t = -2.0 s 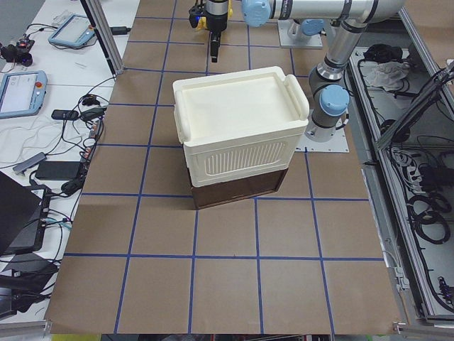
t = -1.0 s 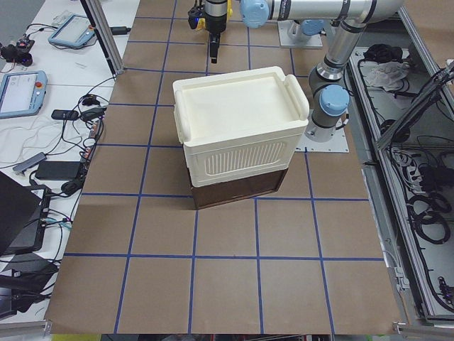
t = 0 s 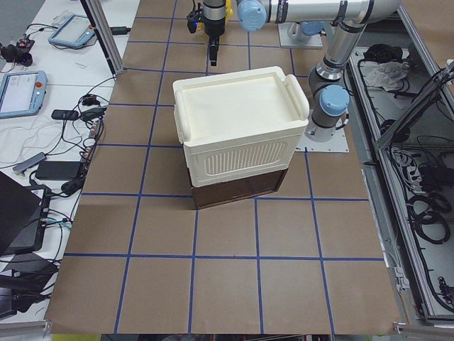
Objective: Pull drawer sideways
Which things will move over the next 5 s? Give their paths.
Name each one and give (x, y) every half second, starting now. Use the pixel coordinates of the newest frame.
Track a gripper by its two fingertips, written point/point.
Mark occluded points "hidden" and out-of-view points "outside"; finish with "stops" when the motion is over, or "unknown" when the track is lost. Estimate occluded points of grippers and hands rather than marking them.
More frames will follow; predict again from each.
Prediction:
black robot gripper: (214, 65)/(214, 63) (214, 75)/(214, 72) (214, 85)/(214, 81) (212, 95)/(212, 90) (210, 105)/(210, 101) (208, 116)/(208, 111) (208, 117)/(208, 113) stops

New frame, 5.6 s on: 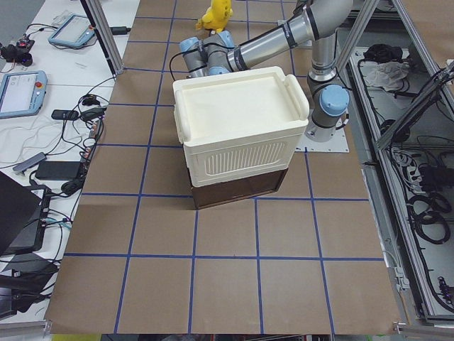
black robot gripper: (210, 120)/(210, 116) (210, 120)/(210, 116) (210, 119)/(210, 117) (210, 119)/(210, 116) (209, 119)/(209, 116) (209, 119)/(209, 116) (209, 116)/(209, 114) (209, 113)/(209, 111) (209, 110)/(209, 108) (209, 107)/(209, 104) (209, 103)/(209, 101)

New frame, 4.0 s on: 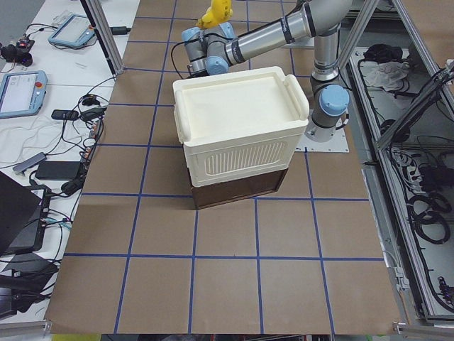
black robot gripper: (209, 110)/(209, 107) (209, 107)/(209, 104) (209, 103)/(209, 100) (209, 102)/(209, 99) (209, 101)/(209, 98) (209, 99)/(209, 96) (210, 98)/(210, 94) (210, 93)/(210, 89) (211, 87)/(211, 83) (207, 71)/(207, 66) (204, 60)/(205, 56)

